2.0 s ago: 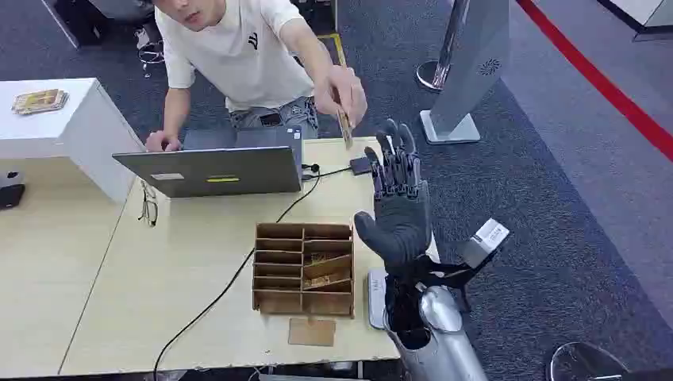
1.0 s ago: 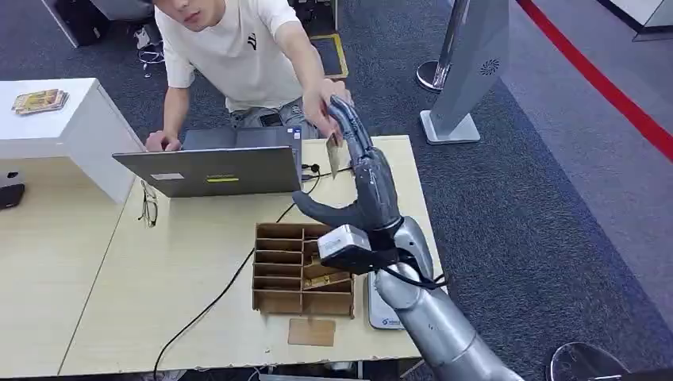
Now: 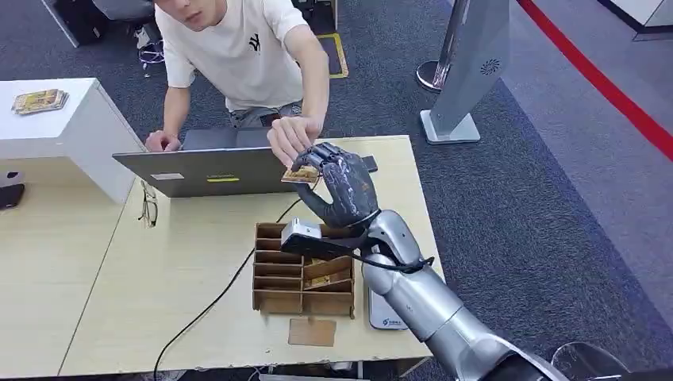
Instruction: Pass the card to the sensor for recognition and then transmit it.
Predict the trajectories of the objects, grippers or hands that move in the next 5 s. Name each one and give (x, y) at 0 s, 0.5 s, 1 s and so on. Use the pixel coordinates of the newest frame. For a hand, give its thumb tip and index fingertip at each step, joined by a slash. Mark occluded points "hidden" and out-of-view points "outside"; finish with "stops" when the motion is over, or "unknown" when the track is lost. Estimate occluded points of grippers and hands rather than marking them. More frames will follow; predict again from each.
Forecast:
yellow printed card: (301, 174) (306, 176) (313, 177) (350, 170) (369, 190) (386, 220) (392, 234) (396, 244) (401, 258) (392, 276) (374, 291)
robot hand: (300, 184)/(296, 166) (303, 180)/(300, 166) (311, 177)/(308, 165) (353, 168)/(356, 153) (374, 187)/(379, 172) (389, 216)/(395, 202) (395, 230)/(401, 216) (399, 241)/(404, 226) (403, 254)/(408, 238) (393, 272)/(396, 255) (374, 288)/(376, 270)
human hand on the right: (290, 165)/(300, 161) (323, 146)/(333, 146) (333, 123)/(345, 119) (302, 125)/(312, 134) (286, 122)/(303, 133) stops

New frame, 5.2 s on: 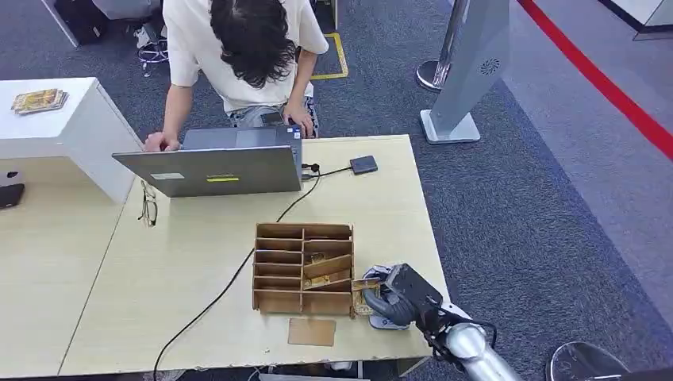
yellow printed card: (367, 296) (369, 291) (372, 287) (375, 284) (378, 282) (381, 281) (381, 279) (381, 278) stops
robot hand: (367, 293)/(368, 275) (369, 288)/(371, 270) (372, 284)/(374, 266) (374, 280)/(376, 263) (377, 279)/(378, 261) (380, 277)/(381, 260) (380, 275)/(381, 258) stops

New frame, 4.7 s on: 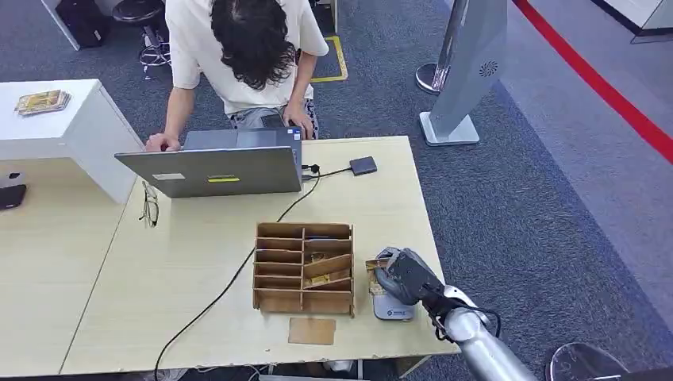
yellow printed card: (381, 277) (380, 272) (373, 247) (332, 220) (286, 167) (265, 132) (279, 134) (285, 130) (290, 115) (295, 101) (288, 91)
robot hand: (379, 272)/(381, 255) (381, 268)/(382, 252) (376, 244)/(377, 227) (335, 217)/(331, 200) (289, 162)/(282, 145) (267, 127)/(262, 111) (280, 129)/(280, 111) (286, 135)/(297, 101) (286, 161)/(305, 113) (287, 188)/(312, 125) (289, 220)/(309, 163)
human hand on the right: (287, 123)/(303, 135) (286, 123)/(303, 135) (286, 123)/(303, 135) (297, 124)/(308, 136) (276, 107)/(273, 111) (263, 109)/(252, 111) (284, 142)/(287, 156) (289, 138)/(290, 153) (292, 120)/(291, 131) (296, 102)/(291, 110) (289, 89)/(282, 94)

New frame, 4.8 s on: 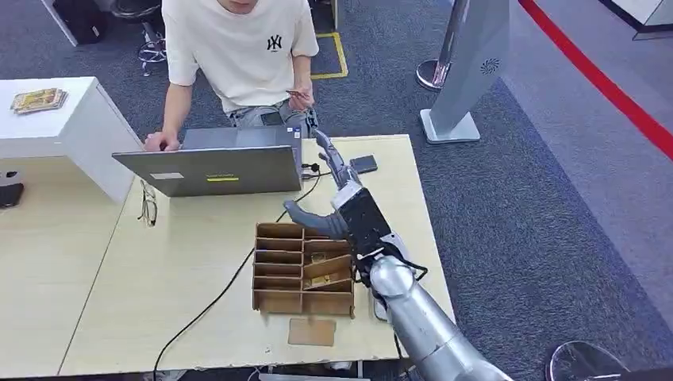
yellow printed card: (298, 93) (273, 88) (262, 91) (264, 100) (269, 100) (275, 96) (276, 96) (277, 94) (278, 92) stops
robot hand: (287, 204)/(317, 132) (292, 243)/(297, 211) (289, 262)/(284, 245) (285, 264)/(280, 248) (292, 256)/(289, 245) (298, 258)/(290, 228) (309, 252)/(299, 220) (319, 247)/(310, 218) (328, 244)/(321, 217) (332, 243)/(325, 217) (331, 247)/(326, 220)
human hand on the right: (298, 92)/(291, 97) (277, 86)/(267, 91) (264, 86)/(255, 91) (260, 90)/(255, 96) (265, 89)/(261, 95) (272, 86)/(267, 92) (276, 84)/(275, 92) (279, 84)/(278, 92) (282, 84)/(279, 93) stops

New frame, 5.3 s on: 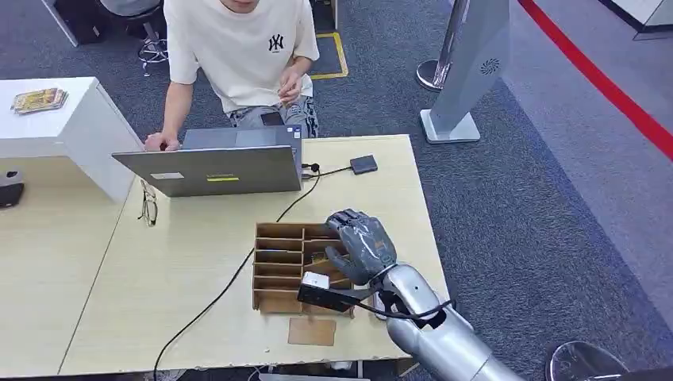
yellow printed card: (324, 246) (324, 246) (327, 250) (329, 251) (332, 246) (306, 224) hidden hidden hidden hidden hidden
robot hand: (328, 249)/(328, 224) (325, 256)/(321, 232) (324, 253)/(320, 240) (323, 250)/(321, 240) (325, 245)/(322, 236) (333, 226)/(329, 218) (346, 207)/(338, 204) (341, 207)/(331, 209) (310, 241)/(302, 213) (277, 279)/(266, 254) (258, 296)/(248, 276)

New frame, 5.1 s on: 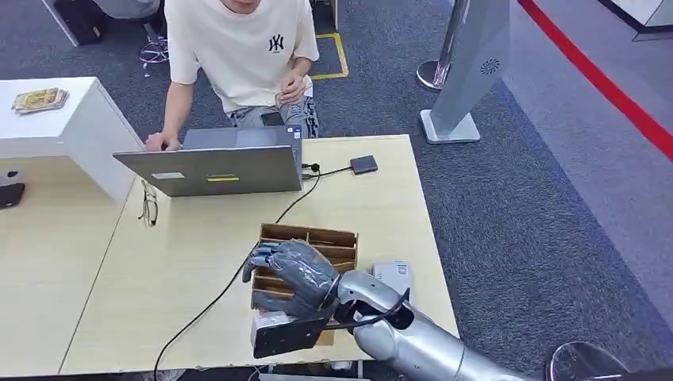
yellow printed card: (284, 99) (284, 98) (298, 85) (309, 115) (308, 107) (304, 103) (305, 103) (304, 102) (332, 127) (341, 145) (341, 145)
yellow printed card: hidden hidden hidden hidden hidden (277, 255) (277, 253) (277, 248) (278, 245) (283, 232) (288, 217)
yellow printed card: (39, 99) (39, 99) (39, 99) (39, 99) (39, 99) (43, 97) (62, 85) (122, 71) (216, 96) (231, 101) (218, 108)
robot hand: (256, 298)/(245, 279) (254, 275)/(240, 252) (259, 265)/(248, 248) (262, 262)/(250, 242) (267, 261)/(255, 243) (271, 263)/(259, 244) (276, 260)/(263, 241) (278, 249)/(270, 237) (278, 246)/(272, 233) (287, 230)/(282, 216) (298, 211)/(292, 197)
human hand on the left: (173, 147)/(158, 152) (173, 147)/(158, 152) (173, 147)/(158, 152) (173, 147)/(158, 152) (164, 131)/(149, 132) (123, 68)/(106, 60) (99, 79)/(56, 85) (129, 66)/(119, 69) (216, 90)/(212, 100) (231, 97)/(230, 108) (219, 103)/(219, 118)
human hand on the right: (284, 92)/(281, 100) (285, 91)/(281, 100) (298, 74)/(294, 77) (306, 111)/(313, 115) (303, 105)/(307, 109) (299, 101)/(301, 107) (302, 99)/(300, 107) (301, 99)/(299, 107) (329, 120)/(335, 123) (320, 123)/(325, 127) (296, 109)/(298, 116)

